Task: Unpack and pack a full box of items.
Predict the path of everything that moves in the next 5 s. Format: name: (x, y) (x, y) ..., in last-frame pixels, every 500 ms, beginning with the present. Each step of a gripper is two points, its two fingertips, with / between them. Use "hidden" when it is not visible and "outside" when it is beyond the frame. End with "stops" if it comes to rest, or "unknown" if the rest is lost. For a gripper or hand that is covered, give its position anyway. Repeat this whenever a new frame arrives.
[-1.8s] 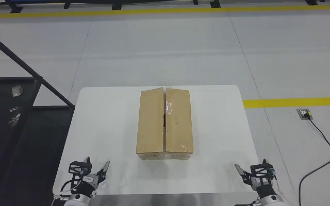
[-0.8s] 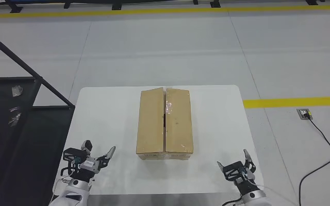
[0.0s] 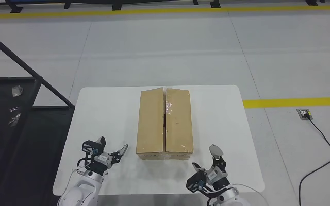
brown cardboard box: (165, 124) (166, 124) (167, 124) (168, 125) stops
robot's left gripper: (101, 138)/(129, 146) (113, 138)/(140, 148) (117, 139)/(143, 149) (122, 140)/(148, 152) (127, 141)/(152, 156) (132, 141)/(157, 158) (130, 140)/(155, 156) (114, 136)/(141, 147) (111, 137)/(138, 147) (108, 136)/(136, 146) (113, 138)/(139, 150)
robot's right gripper: (191, 165)/(214, 145) (181, 159)/(193, 142) (171, 157)/(183, 139) (174, 153)/(188, 135) (178, 151)/(193, 134) (183, 158)/(203, 142) (188, 162)/(208, 144) (184, 156)/(203, 137) (183, 151)/(202, 134) (184, 141)/(193, 133) (184, 141)/(184, 140)

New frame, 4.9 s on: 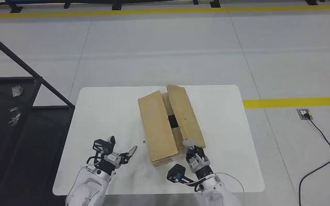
brown cardboard box: (171, 125) (170, 127) (171, 129) (172, 128) (173, 128) (174, 127) (175, 127) (176, 126) (178, 124) (180, 122) (183, 120)
robot's left gripper: (111, 137)/(138, 148) (119, 142)/(144, 158) (127, 142)/(151, 161) (137, 144)/(159, 165) (118, 139)/(143, 155) (102, 138)/(130, 148) (99, 138)/(127, 149) (100, 137)/(127, 148) (99, 136)/(127, 147) stops
robot's right gripper: (184, 140)/(185, 140) (182, 146)/(185, 143) (177, 172)/(190, 153) (180, 174)/(194, 155) (179, 171)/(198, 152) (152, 177)/(159, 157) (157, 168)/(164, 150) (169, 168)/(181, 150) (177, 164)/(193, 147) (187, 159)/(207, 142) (198, 153)/(223, 138)

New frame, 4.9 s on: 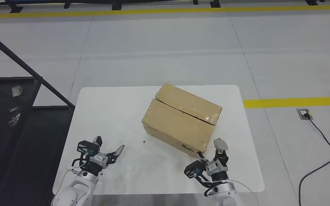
brown cardboard box: (183, 120) (183, 119) (183, 119) (183, 119) (183, 119) (183, 119) (179, 119) (169, 120) (165, 121) (167, 121) (172, 121)
robot's left gripper: (97, 137)/(125, 147) (97, 137)/(125, 147) (94, 127)/(121, 130) (102, 120)/(128, 125) (102, 121)/(129, 127) (96, 123)/(123, 128) (94, 123)/(121, 126) (94, 120)/(121, 123) (95, 115)/(123, 120) (108, 111)/(134, 121) (117, 117)/(141, 132)
robot's right gripper: (197, 154)/(220, 139) (199, 153)/(232, 139) (195, 153)/(227, 137) (213, 128)/(240, 119) (210, 120)/(229, 113) (216, 100)/(226, 104) (211, 100)/(219, 104) (201, 101)/(209, 104) (212, 100)/(218, 103) (228, 105)/(231, 106) (229, 105)/(231, 106)

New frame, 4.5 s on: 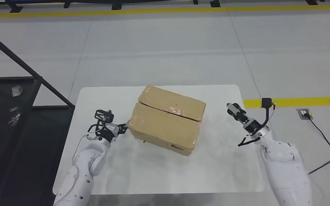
brown cardboard box: (167, 121) (172, 121) (176, 121) stops
robot's left gripper: (108, 111)/(134, 121) (117, 117)/(141, 132) (122, 123)/(145, 139) (115, 121)/(139, 135) (122, 116)/(145, 128) (117, 110)/(143, 118) (98, 119)/(127, 119) (87, 124)/(117, 122) (78, 130)/(107, 125) (72, 135)/(101, 127) (80, 138)/(109, 134)
robot's right gripper: (228, 105)/(231, 106) (229, 105)/(231, 106) (234, 107)/(234, 108) (238, 110)/(238, 111) (243, 114)/(243, 115) (245, 113)/(245, 115) (239, 110)/(239, 111) stops

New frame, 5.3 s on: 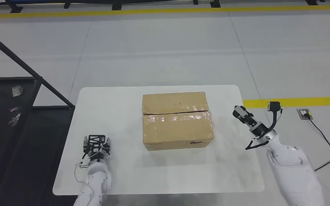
brown cardboard box: (177, 122) (177, 122) (177, 122) (177, 122) (174, 122) (168, 123) (168, 123) (168, 123) (168, 123) (167, 126) (167, 129)
robot's left gripper: (82, 139)/(110, 139) (80, 142)/(109, 145) (76, 144)/(105, 148) (82, 138)/(110, 142) (81, 137)/(108, 139) (80, 135)/(108, 137) (82, 135)/(109, 137) (89, 130)/(111, 134) (90, 130)/(110, 133) (97, 128)/(117, 135) (116, 138)/(135, 156)
robot's right gripper: (236, 107)/(236, 109) (234, 106)/(235, 107) (229, 109)/(231, 111) (218, 118)/(220, 119) (208, 130)/(208, 126) (202, 142)/(204, 132) (214, 127)/(213, 122) (214, 124)/(207, 120) (204, 122)/(198, 120) (204, 140)/(190, 133) (190, 174)/(189, 158)

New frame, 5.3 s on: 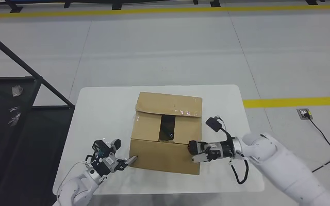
brown cardboard box: (167, 130) (167, 130) (167, 130) (167, 130) (167, 130) (167, 126) (167, 124) (167, 126) (166, 128) (163, 125) (161, 123)
robot's left gripper: (117, 139)/(137, 158) (117, 139)/(137, 158) (117, 139)/(137, 158) (117, 139)/(137, 158) (117, 139)/(137, 158) (117, 139)/(137, 158) (121, 140)/(139, 161) (122, 146)/(139, 169) (124, 148)/(140, 171) (97, 141)/(121, 155) (86, 140)/(107, 151)
robot's right gripper: (194, 160)/(188, 146) (198, 149)/(190, 139) (195, 119)/(191, 127) (196, 104)/(191, 118) (191, 88)/(190, 102) (188, 83)/(191, 97) (190, 72)/(191, 89) (193, 68)/(195, 88) (192, 70)/(194, 89) (172, 81)/(174, 96) (171, 83)/(174, 97)

